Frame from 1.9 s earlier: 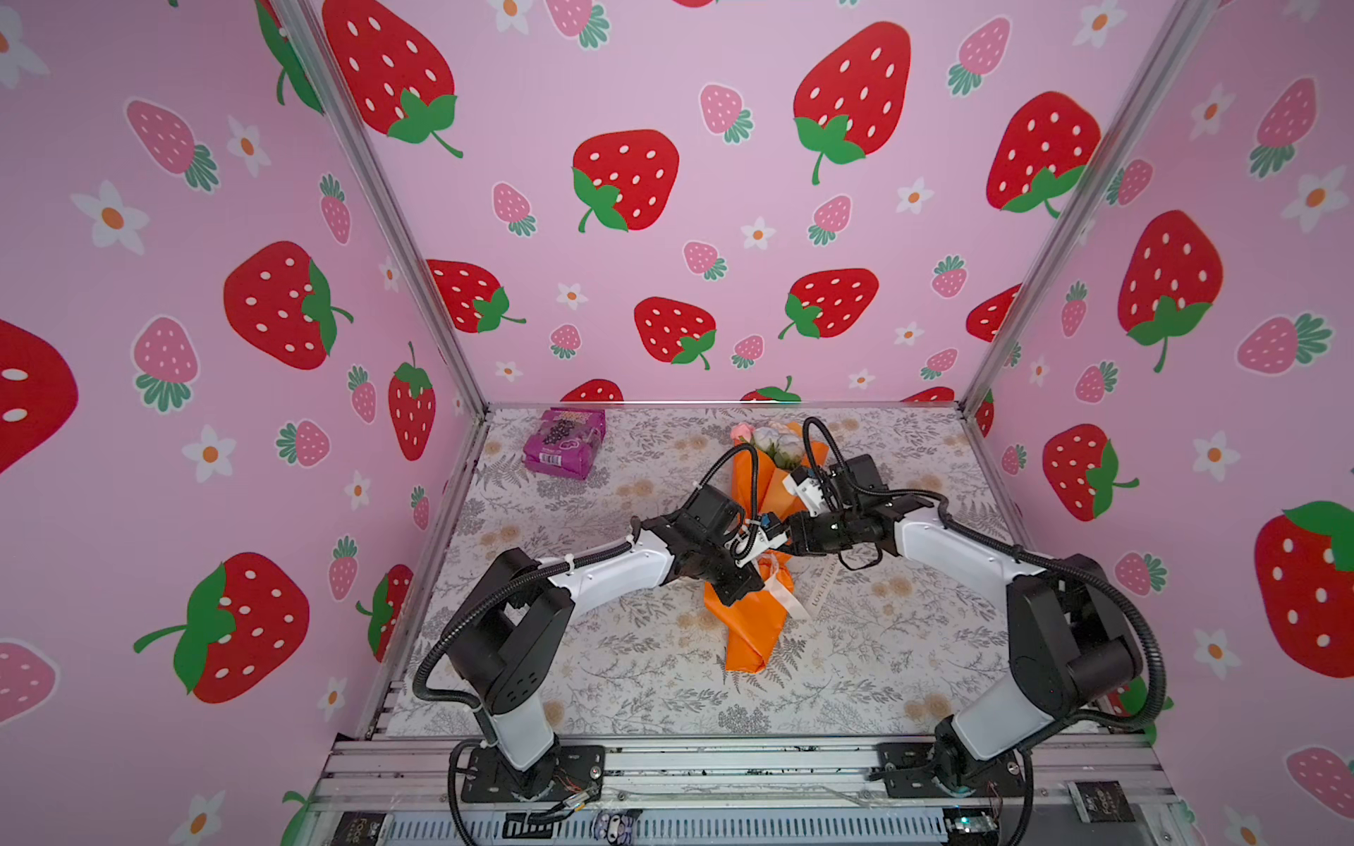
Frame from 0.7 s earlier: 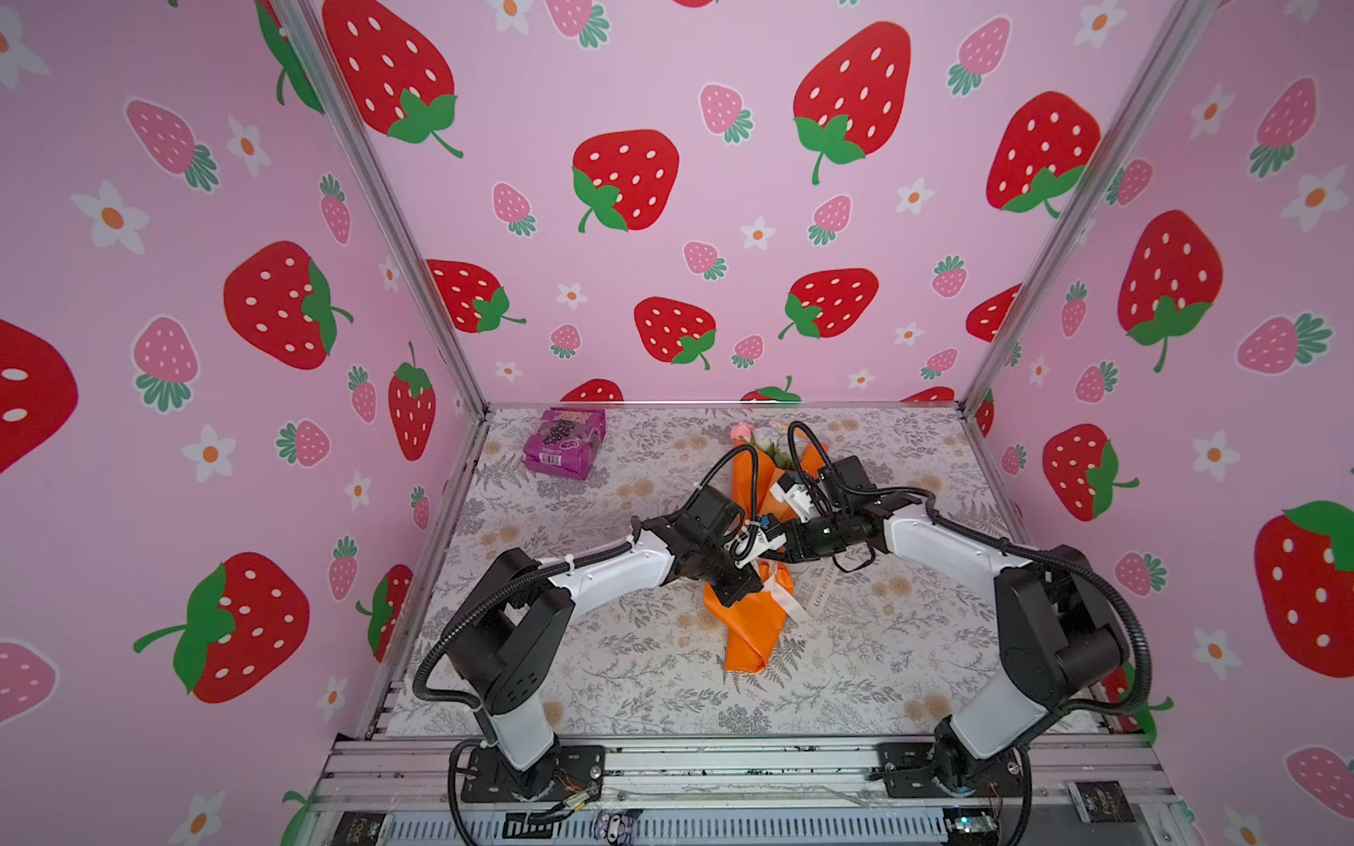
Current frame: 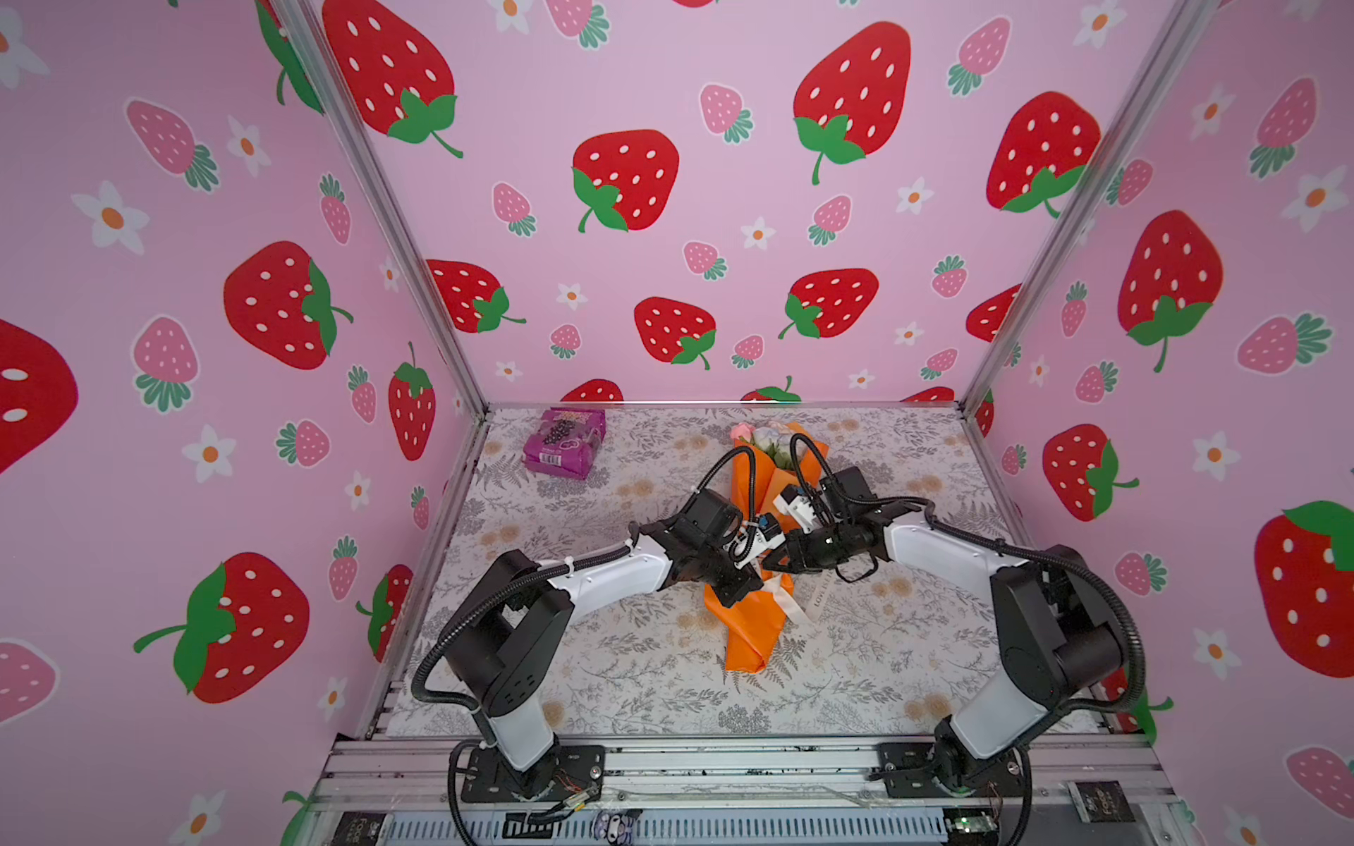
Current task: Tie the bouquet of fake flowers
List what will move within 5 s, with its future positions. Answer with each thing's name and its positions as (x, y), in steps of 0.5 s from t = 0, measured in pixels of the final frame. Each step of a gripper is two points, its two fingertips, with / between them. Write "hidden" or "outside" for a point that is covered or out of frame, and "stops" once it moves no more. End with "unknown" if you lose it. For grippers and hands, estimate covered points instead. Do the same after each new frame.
robot's left gripper: (763, 585)/(763, 585) (763, 585)/(763, 585) (763, 586)/(763, 586) (763, 587)/(763, 587) (763, 588)/(763, 588) (763, 587)/(763, 587) (753, 564)/(764, 577) (708, 538)/(725, 540) (704, 561)/(720, 560) (713, 563)/(715, 562) (704, 546)/(704, 546)
robot's right gripper: (762, 564)/(770, 566) (765, 566)/(770, 567) (771, 543)/(772, 543) (773, 537)/(781, 539) (768, 549)/(779, 553) (767, 547)/(774, 550) (769, 543)/(771, 543) (770, 542)/(771, 543) (770, 542)/(772, 542) (773, 543)/(774, 544) (791, 538)/(793, 538)

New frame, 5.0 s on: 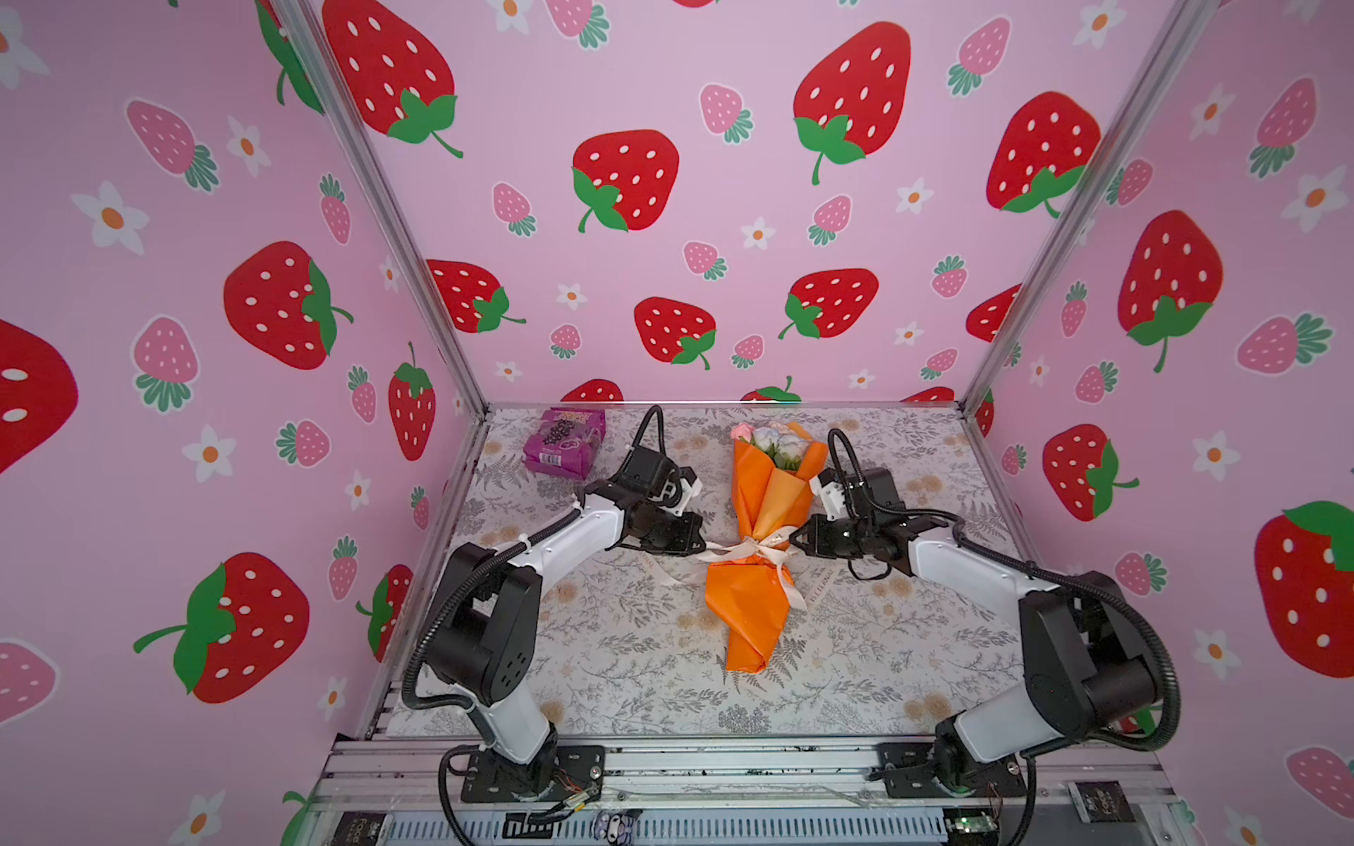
robot's left gripper: (704, 546)/(704, 546) (693, 551)/(693, 551) (687, 556)/(687, 556) (689, 554)/(689, 554) (692, 554)/(692, 554) (694, 554)/(694, 554) (696, 551)/(696, 551) (696, 551)/(696, 551) (686, 553)/(686, 553) (674, 554)/(674, 554) (662, 554)/(662, 554)
robot's right gripper: (791, 538)/(793, 538) (812, 563)/(814, 563) (830, 570)/(830, 570) (816, 578)/(820, 579) (823, 556)/(840, 555) (792, 557)/(807, 550) (785, 558)/(797, 551) (806, 551)/(806, 551) (824, 553)/(824, 553) (840, 559)/(840, 559) (858, 557)/(858, 557)

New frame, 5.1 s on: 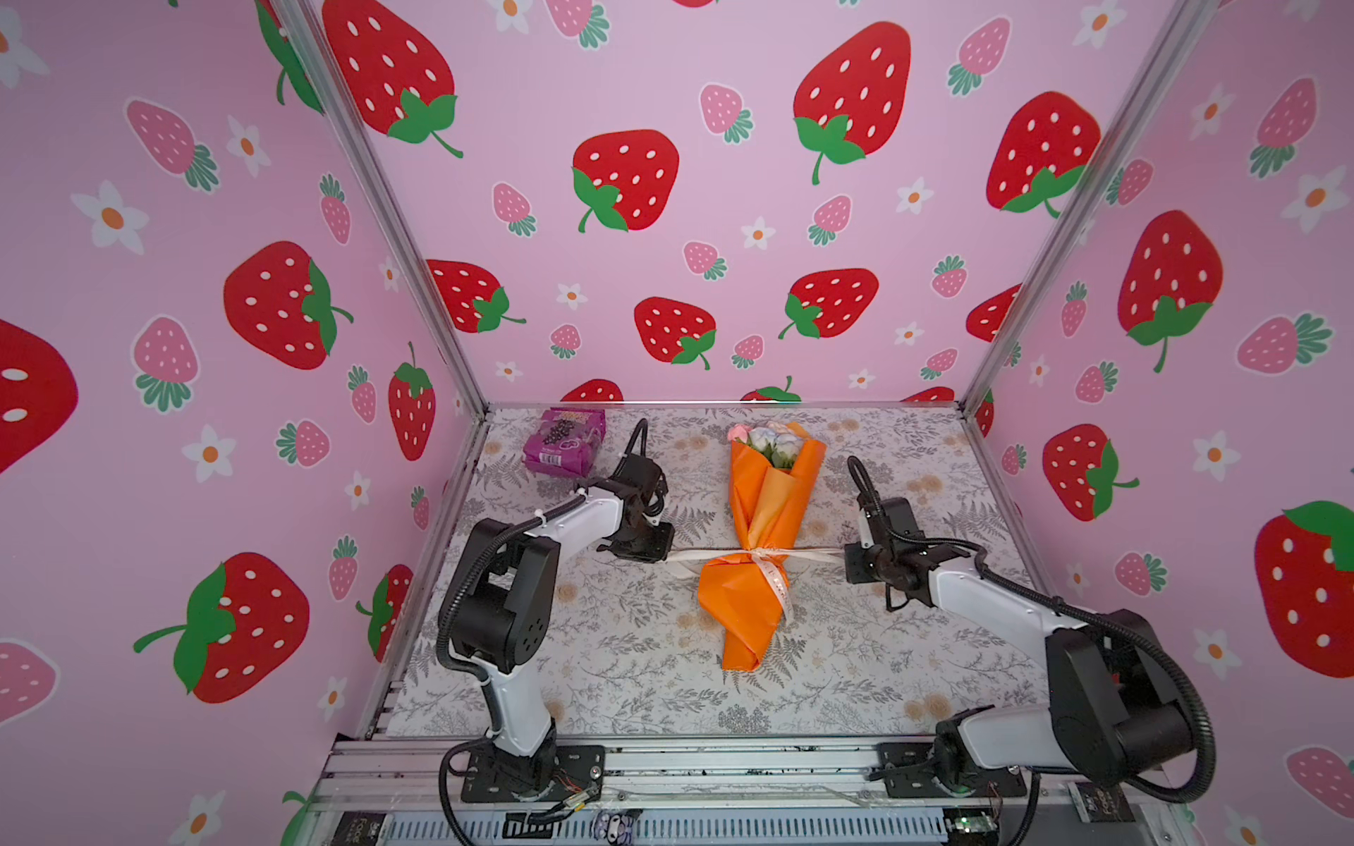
pale pink ribbon: (757, 558) (757, 558) (759, 558) (762, 558) (762, 560) (765, 560) (770, 562) (775, 566) (781, 575) stops
robot's left gripper: (659, 556)/(659, 556) (653, 555)/(653, 555) (658, 556)/(658, 556) (658, 556)/(658, 556) (657, 556)/(657, 556) (658, 555)/(658, 555) (660, 562)/(660, 562) (658, 568)/(658, 568) (668, 578)/(668, 578) (654, 581)/(664, 583) (652, 549)/(672, 552)
robot's right gripper: (860, 556)/(860, 556) (868, 557)/(869, 557) (869, 560)/(869, 560) (870, 559)/(870, 559) (873, 559)/(873, 559) (877, 559)/(877, 559) (881, 558)/(881, 558) (881, 561)/(881, 561) (896, 561)/(896, 561) (882, 560)/(892, 562) (874, 523)/(893, 525)

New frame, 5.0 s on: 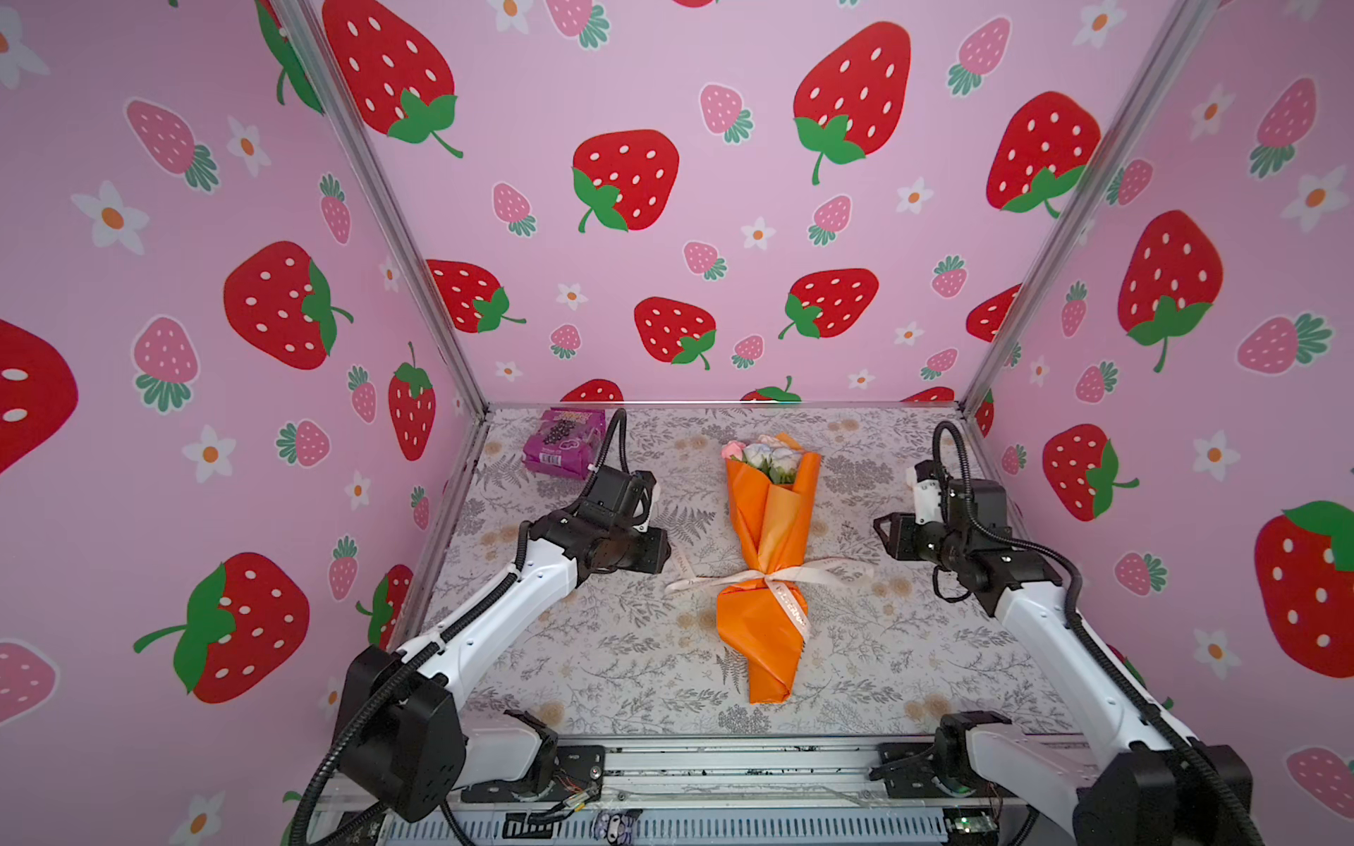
pale pink ribbon: (772, 580) (769, 580) (765, 579) (759, 577) (747, 573) (745, 571) stops
robot's left gripper: (652, 549)/(672, 552) (716, 555)/(733, 555) (736, 564)/(752, 561) (743, 563)/(753, 560) (732, 561)/(741, 558) (723, 548)/(735, 544) (721, 548)/(733, 543) (728, 541)/(740, 536) (716, 528)/(728, 522) (657, 532)/(678, 528) (564, 526)/(594, 516)
robot's right gripper: (874, 523)/(893, 525) (811, 556)/(828, 564) (791, 560)/(808, 569) (780, 553)/(790, 558) (763, 542)/(772, 546) (779, 520)/(790, 523) (759, 523)/(766, 526) (758, 536)/(765, 539) (762, 516)/(775, 523) (865, 486)/(896, 496) (910, 523)/(964, 537)

